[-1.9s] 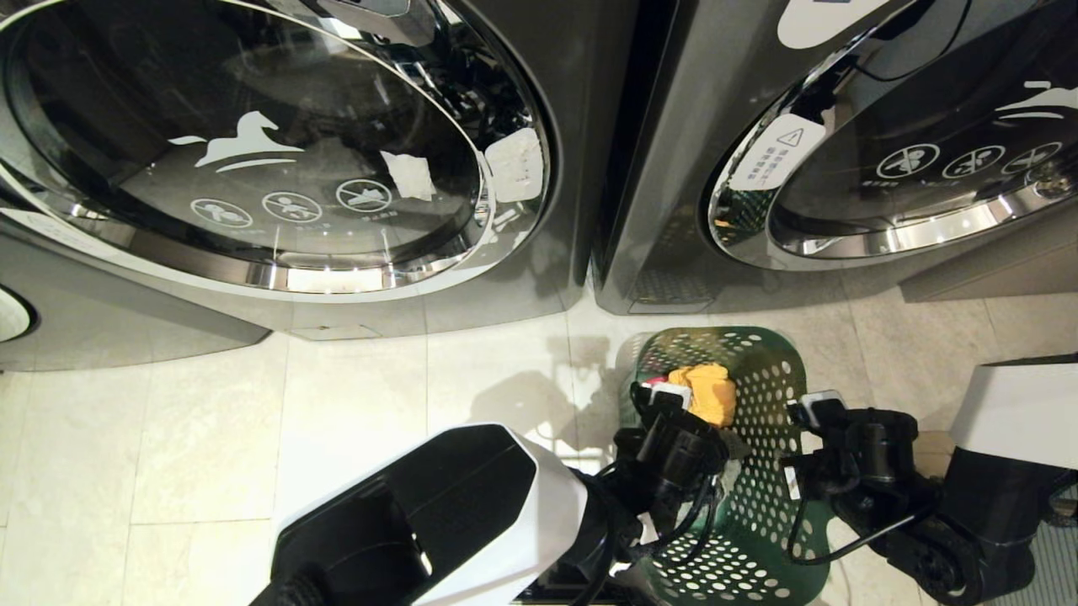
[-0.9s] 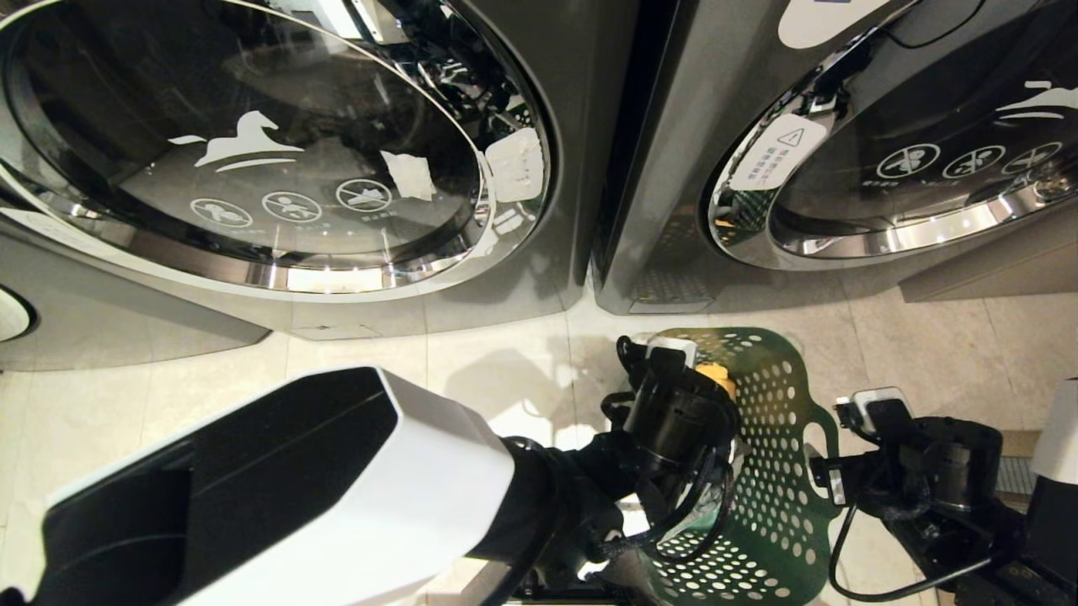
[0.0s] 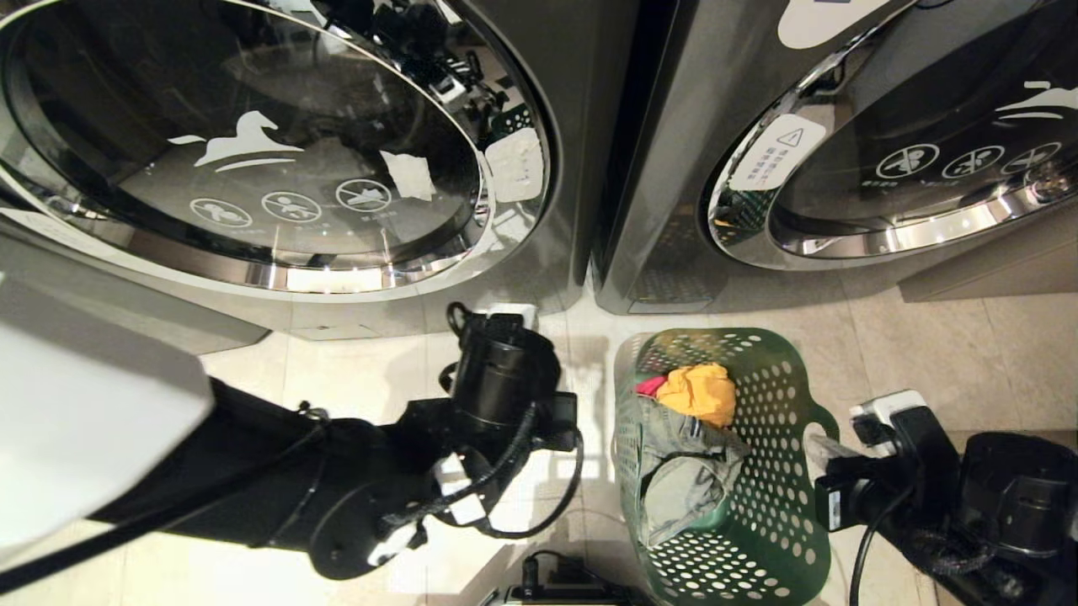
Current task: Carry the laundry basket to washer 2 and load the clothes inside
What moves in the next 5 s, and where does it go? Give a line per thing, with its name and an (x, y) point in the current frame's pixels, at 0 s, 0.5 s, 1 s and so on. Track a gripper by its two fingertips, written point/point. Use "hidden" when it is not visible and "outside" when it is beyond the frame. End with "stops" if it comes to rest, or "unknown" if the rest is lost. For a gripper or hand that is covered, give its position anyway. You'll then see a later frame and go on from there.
robot's left gripper: (548, 394)/(551, 394) (360, 392)/(363, 392) (161, 444)/(166, 443) (99, 552)/(104, 552) outside outside outside outside stops
robot's right gripper: (815, 443)/(818, 442) (766, 473)/(768, 472) (874, 455)/(878, 455) (917, 518)/(921, 517) outside outside outside outside outside stops

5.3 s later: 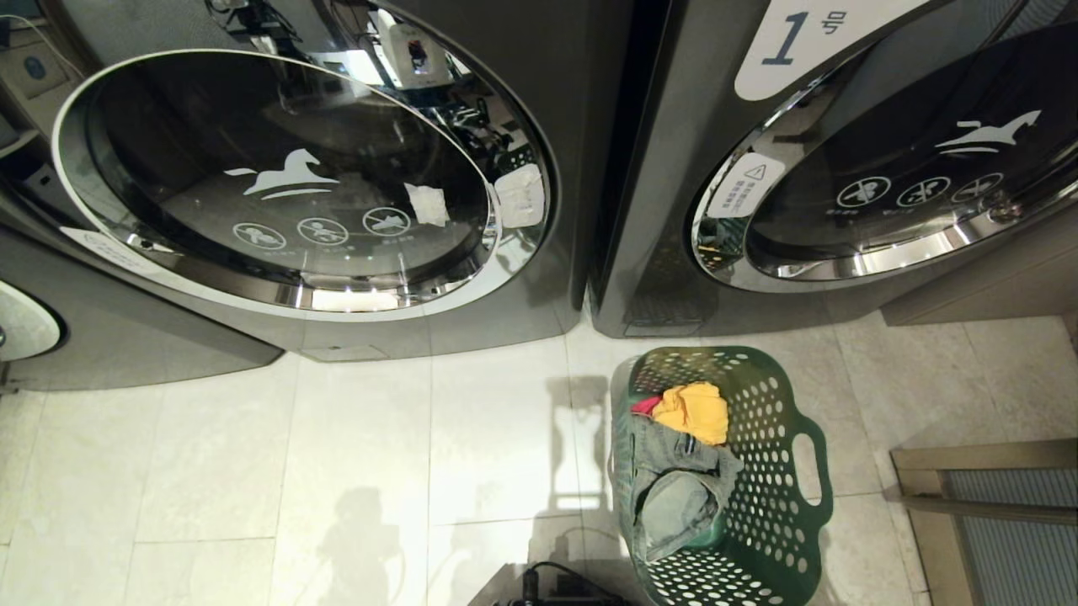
round chrome-rimmed washer door: (280, 148) (313, 188) (345, 232) (369, 269) (389, 299) (402, 328) (408, 342) (408, 343) (407, 340) (402, 323) (394, 297)

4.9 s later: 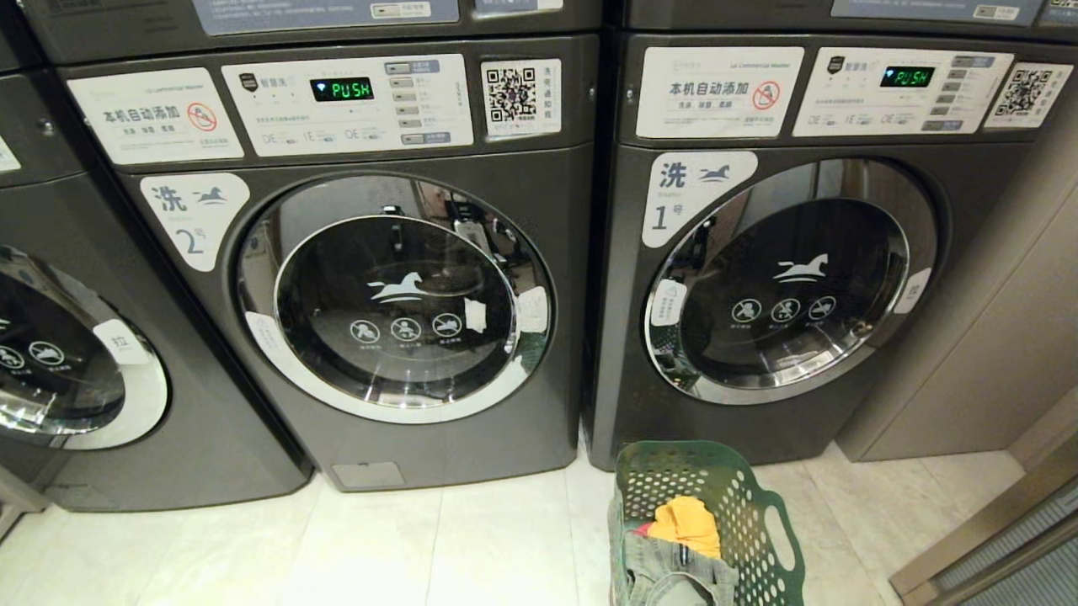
round chrome-rimmed washer door: (394, 298) (390, 293) (349, 295) (315, 295) (281, 295) (268, 295) (268, 295) (259, 285) (240, 265) (223, 245) (219, 241)

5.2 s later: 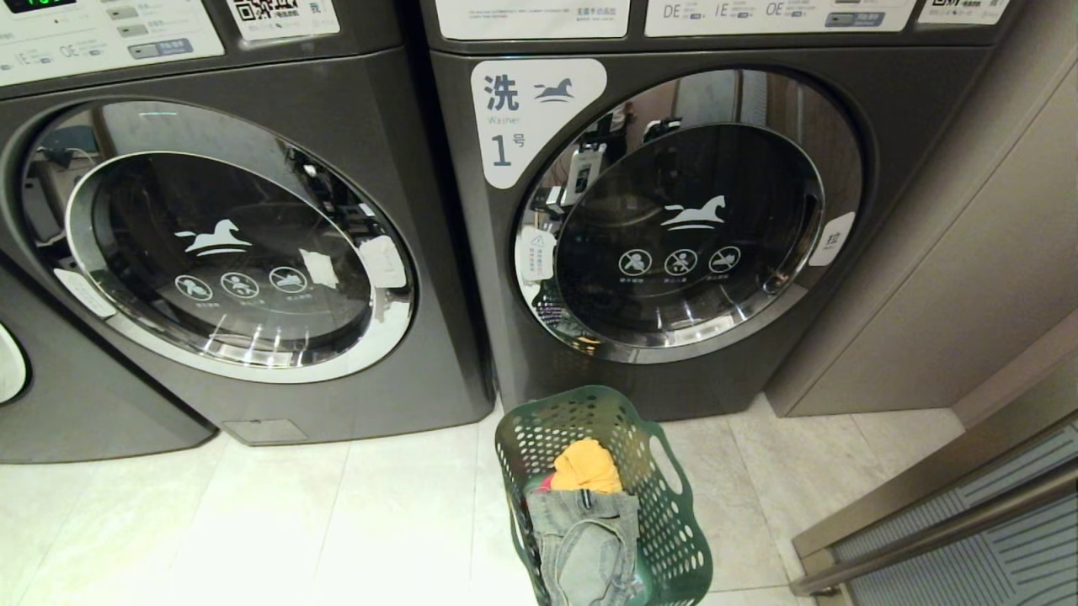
robot's left gripper: outside outside (218, 340)/(264, 331) (294, 293)/(337, 298) (305, 281)/(348, 304) (331, 273)/(371, 298) (344, 264)/(385, 286) (351, 260)/(393, 280) (367, 257)/(407, 277) (370, 267)/(405, 288) (367, 259)/(399, 277)

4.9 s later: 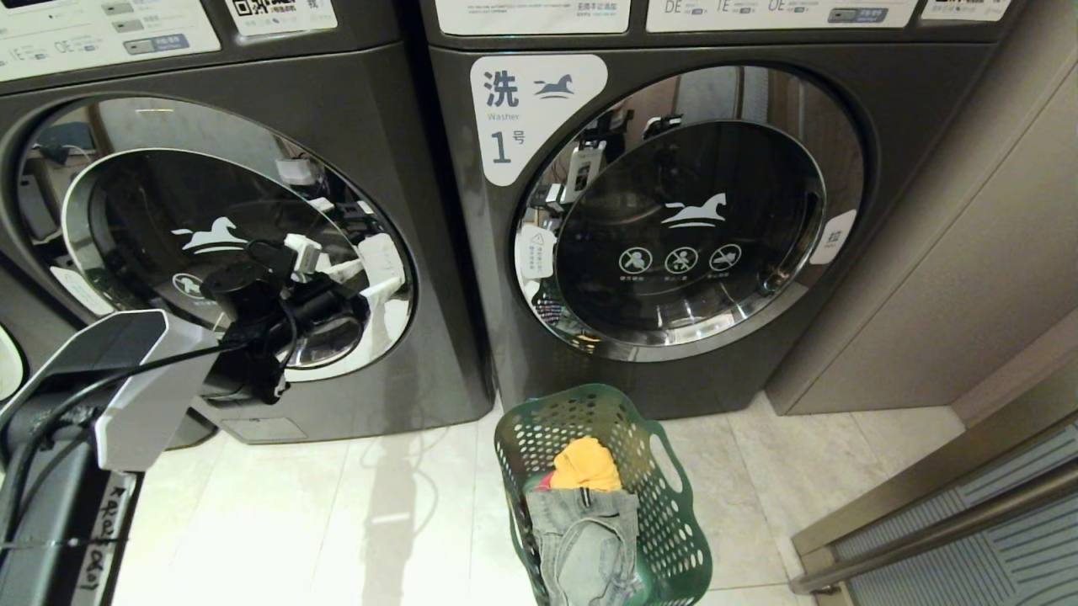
robot's left gripper: (365, 263)/(398, 282) (371, 259)/(402, 278) (373, 262)/(406, 282) (371, 259)/(404, 279) (380, 252)/(410, 273) (393, 256)/(422, 278) (401, 260)/(428, 286) (411, 267)/(436, 295) (412, 267)/(436, 294) stops

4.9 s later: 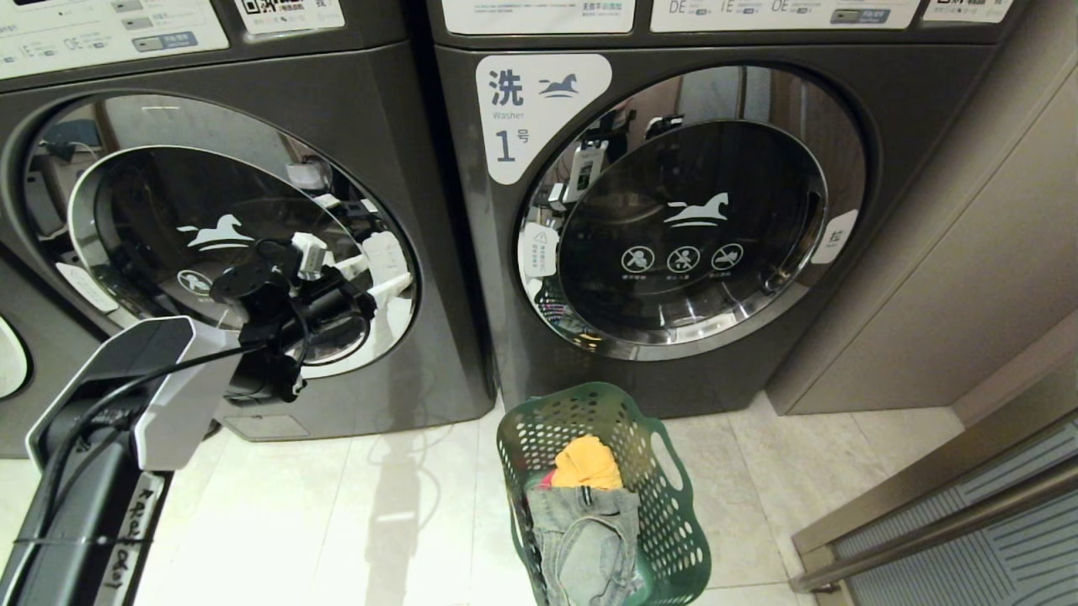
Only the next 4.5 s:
robot's left gripper: (413, 261)/(438, 287) (416, 263)/(441, 290) (421, 267)/(443, 295) (421, 267)/(443, 296) (419, 276)/(441, 305) (417, 277)/(439, 306) (383, 277)/(407, 303) (336, 275)/(363, 299) (305, 273)/(334, 295) (269, 271)/(300, 292)

